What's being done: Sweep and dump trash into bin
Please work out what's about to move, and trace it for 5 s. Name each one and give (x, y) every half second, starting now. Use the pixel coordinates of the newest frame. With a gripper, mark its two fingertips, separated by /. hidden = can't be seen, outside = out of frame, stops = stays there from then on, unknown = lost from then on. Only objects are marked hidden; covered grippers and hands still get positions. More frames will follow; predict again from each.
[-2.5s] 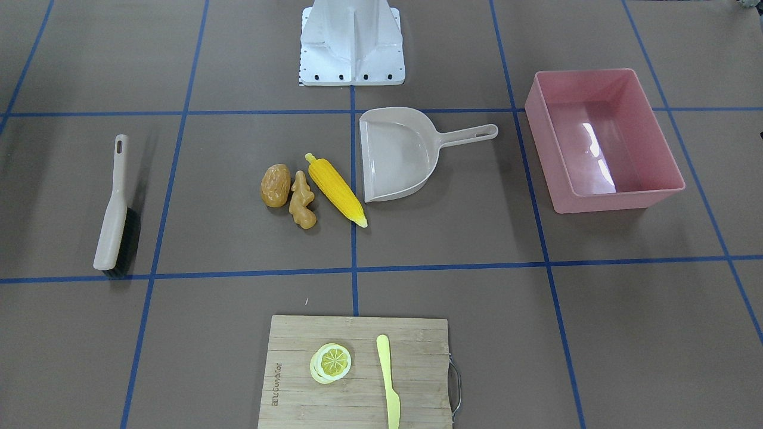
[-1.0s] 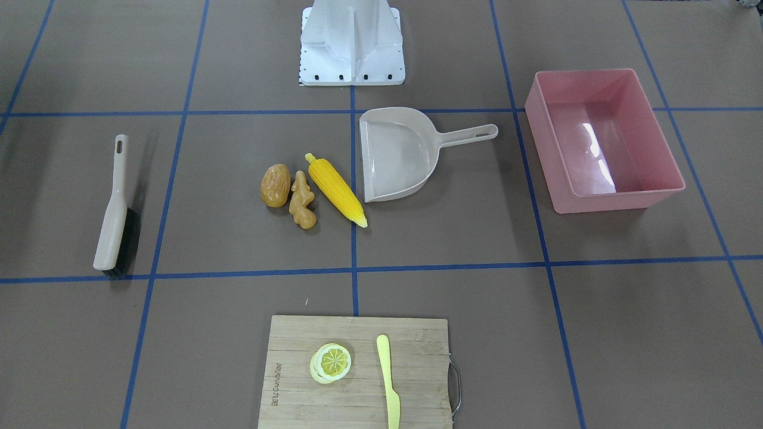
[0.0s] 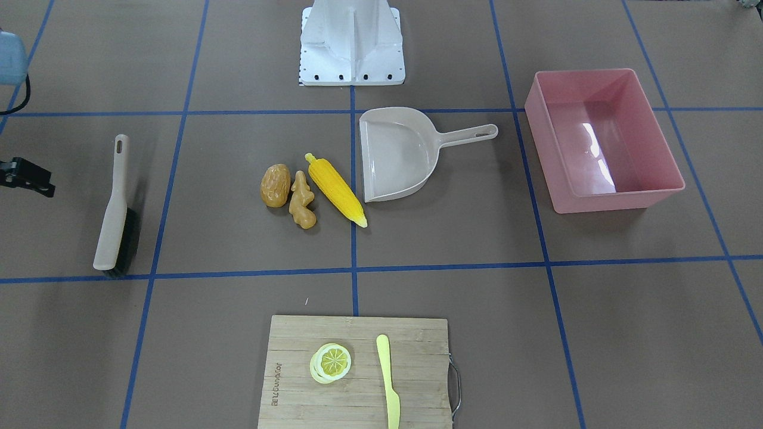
white brush with black bristles: (116, 217) (116, 217) (116, 217) (114, 218) (111, 219) (109, 221) (96, 229) (77, 240) (84, 231) (91, 223) (112, 206)
beige dustpan: (405, 151) (405, 151) (405, 151) (405, 151) (405, 151) (405, 151) (405, 151) (406, 152) (407, 156) (408, 160) (413, 166)
robot's left gripper: outside outside (745, 144)/(692, 128) (640, 155)/(597, 125) (553, 168)/(526, 134) (483, 163)/(469, 130) (478, 164)/(465, 131) (482, 162)/(470, 129) (479, 167)/(468, 134) (473, 163)/(469, 146) (476, 160)/(473, 148)
robot's right gripper: (51, 194)/outside (124, 176)/(77, 174) (136, 165)/(92, 163) (146, 162)/(102, 160) (144, 163)/(121, 162) (138, 163)/(126, 163) (116, 173)/(103, 173) (104, 182)/(90, 183) (100, 186)/(86, 188) (107, 170)/(95, 173) (134, 129)/(122, 134)

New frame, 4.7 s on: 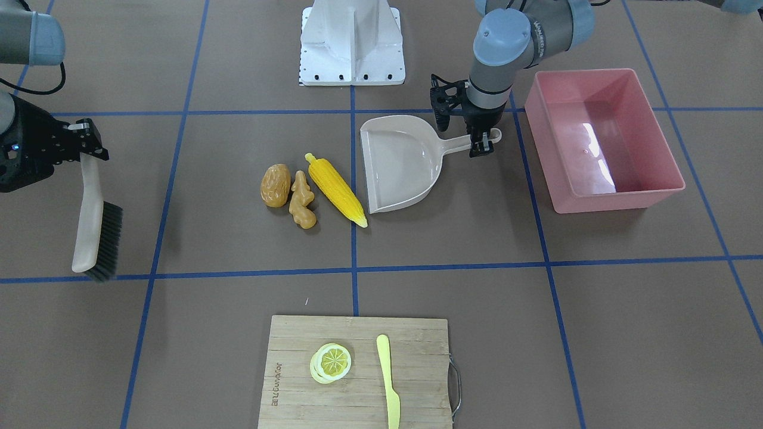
white brush with black bristles: (93, 220) (121, 199) (150, 178) (192, 174) (234, 169) (266, 165) (292, 162) (309, 164) (322, 167) (335, 171) (320, 173)
beige dustpan: (409, 161) (414, 169) (419, 177) (409, 185) (399, 192) (395, 195) (397, 195) (397, 196) (396, 197) (396, 198) (388, 196)
yellow corn cob: (336, 191) (336, 191) (336, 191) (335, 191) (334, 191) (344, 189) (361, 186) (371, 184) (377, 184) (384, 184) (372, 184)
ginger root: (302, 201) (302, 201) (302, 201) (304, 201) (306, 201) (319, 201) (340, 201) (355, 205) (367, 211) (380, 217) (370, 217)
brown potato: (275, 186) (275, 186) (276, 186) (279, 186) (281, 186) (297, 185) (321, 184) (335, 187) (345, 192) (356, 196) (331, 200)
robot's left gripper: (473, 160)/(470, 147) (480, 162)/(477, 149) (486, 175)/(484, 162) (469, 192)/(467, 179) (460, 197)/(458, 184) (461, 197)/(459, 183) (462, 198)/(460, 184) (461, 197)/(460, 184) (462, 198)/(460, 184) (461, 199)/(459, 185) (451, 198)/(449, 184)
robot's right gripper: (112, 158)/(100, 162) (146, 117)/(134, 122) (172, 112)/(163, 116) (223, 117)/(216, 121) (261, 108)/(253, 112) (269, 104)/(262, 108) (291, 103)/(283, 107) (327, 107)/(319, 111) (350, 112)/(342, 116) (345, 113)/(336, 118) (326, 108)/(316, 113)

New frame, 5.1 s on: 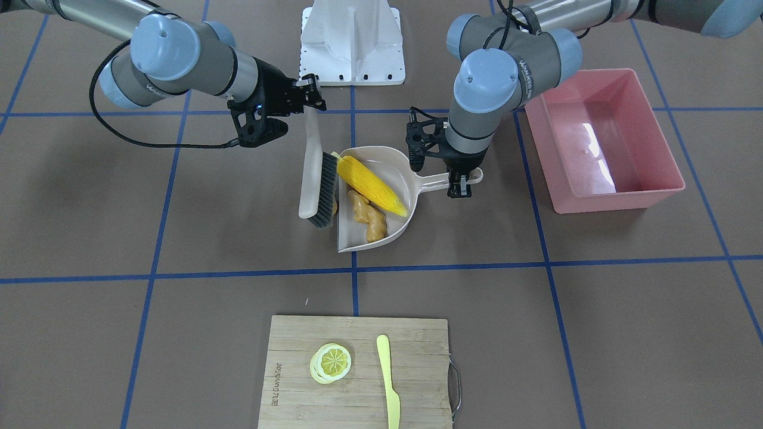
white brush with black bristles: (317, 173) (277, 178) (269, 171) (265, 163) (277, 156) (303, 153) (323, 152) (332, 156) (333, 163) (319, 174) (289, 189)
brown potato: (327, 200) (321, 197) (321, 197) (321, 197) (320, 197) (331, 190) (339, 198) (339, 215) (333, 226) (329, 233) (325, 236)
robot's right gripper: (322, 108)/(312, 112) (290, 114)/(280, 118) (286, 108)/(277, 112) (279, 102)/(270, 105) (294, 98)/(285, 100) (323, 94)/(314, 96) (340, 100)/(331, 102) (352, 104)/(342, 106) (353, 108)/(344, 110) (323, 116)/(313, 117) (292, 122)/(283, 124)

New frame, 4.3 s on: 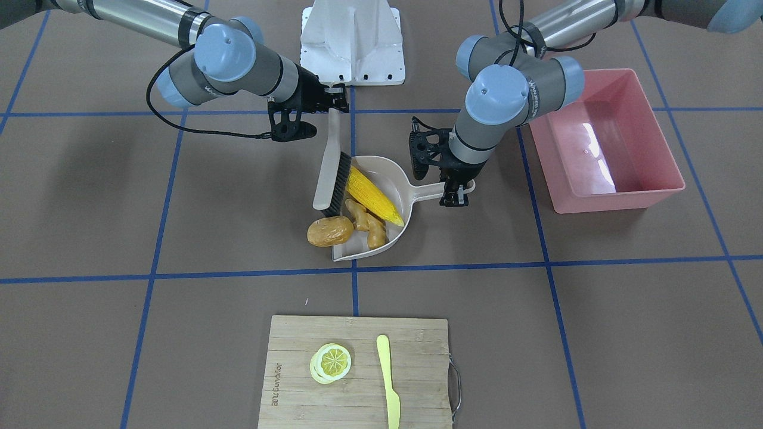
white brush with black bristles: (334, 167) (304, 182) (274, 196) (275, 208) (283, 220) (299, 219) (320, 210) (336, 202) (349, 194) (355, 187) (337, 184)
brown potato: (330, 231) (327, 234) (324, 238) (324, 238) (324, 238) (336, 236) (355, 233) (370, 229) (382, 225) (382, 218) (339, 199)
robot's right gripper: (340, 113)/(330, 115) (306, 118)/(297, 119) (281, 133)/(272, 136) (270, 161)/(261, 166) (281, 169)/(272, 174) (301, 157)/(292, 162) (323, 150)/(314, 155) (349, 145)/(339, 150) (365, 129)/(354, 133) (344, 115)/(333, 118) (334, 116)/(323, 118)

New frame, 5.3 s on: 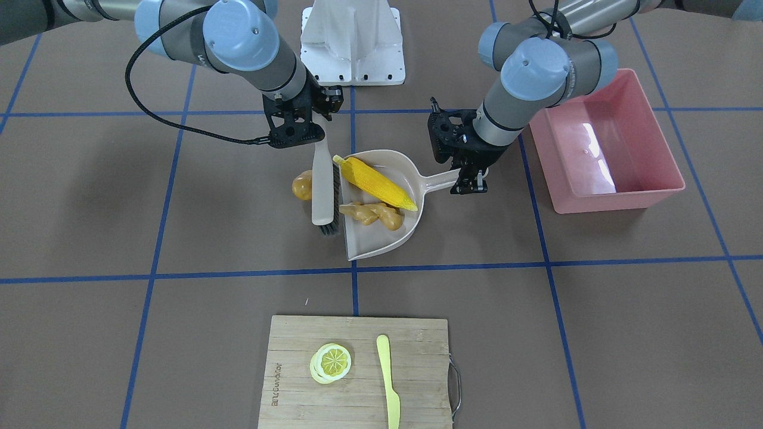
white brush with black bristles: (324, 181) (309, 179) (294, 177) (280, 172) (269, 160) (259, 148) (255, 147) (269, 149) (290, 150) (307, 152) (323, 154)
beige dustpan: (390, 201) (391, 200) (392, 198) (391, 195) (381, 188) (372, 181) (370, 181) (368, 182) stops
yellow corn cob: (376, 182) (378, 181) (380, 179) (379, 176) (370, 170) (361, 164) (359, 164) stops
ginger root: (373, 214) (376, 213) (378, 212) (378, 209) (371, 204) (364, 198) (362, 197) (362, 199) (360, 200) (361, 204) (363, 208)
brown potato: (309, 186) (310, 185) (311, 185) (312, 185) (311, 184) (310, 184) (310, 184) (312, 184) (314, 185) (323, 188) (334, 192)
robot's left gripper: (449, 194)/(446, 180) (450, 193)/(447, 180) (466, 195)/(462, 181) (454, 187)/(450, 174) (432, 177)/(428, 164) stops
robot's right gripper: (329, 120)/(318, 122) (324, 122)/(313, 125) (315, 123)/(303, 125) (282, 112)/(270, 113) (268, 96)/(257, 96) (277, 86)/(266, 86) (278, 89)/(267, 88) (288, 89)/(277, 88) (309, 94)/(298, 93) (325, 93)/(314, 92) (346, 96)/(335, 96)

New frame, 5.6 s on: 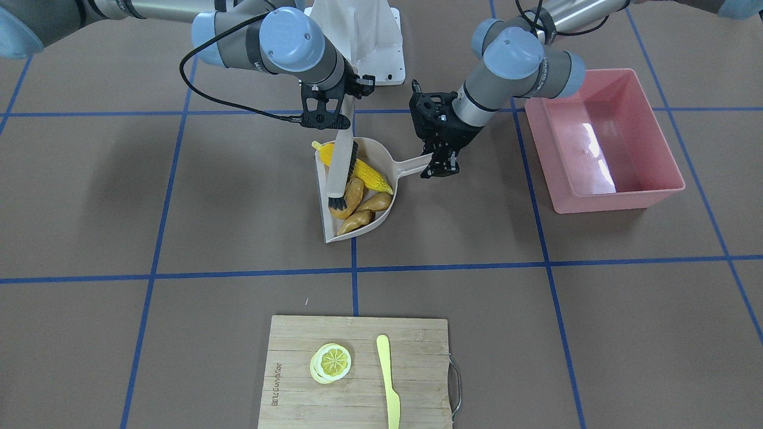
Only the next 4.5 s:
white brush with black bristles: (343, 157) (320, 158) (296, 159) (248, 172) (179, 196) (113, 211) (48, 220) (47, 226) (49, 231) (50, 234)
beige dustpan: (361, 186) (358, 189) (354, 192) (346, 190) (333, 184) (346, 180) (375, 175) (450, 148) (527, 119) (565, 105)
yellow corn cob: (354, 168) (350, 171) (346, 174) (336, 171) (320, 164) (329, 158) (356, 153) (426, 126) (499, 99) (535, 86)
ginger root: (365, 213) (362, 216) (359, 218) (352, 217) (341, 214) (357, 211) (391, 209) (472, 180) (554, 151) (595, 136)
brown potato: (347, 197) (343, 200) (338, 202) (329, 201) (316, 197) (331, 194) (364, 191) (444, 163) (526, 135) (568, 120)
robot's left gripper: (423, 180)/(420, 168) (419, 183)/(416, 171) (416, 184)/(413, 171) (410, 183)/(407, 171) (397, 176)/(393, 164) (396, 166)/(389, 152) (453, 160)/(444, 147) (530, 133)/(517, 121) (592, 91)/(577, 80) (636, 67)/(620, 57)
robot's right gripper: (361, 96)/(350, 95) (353, 99)/(341, 98) (332, 99)/(320, 97) (284, 105)/(272, 104) (207, 128)/(194, 129) (118, 147)/(104, 149) (74, 154)/(61, 154) (70, 167)/(57, 167) (76, 170)/(64, 169) (81, 172)/(69, 172)

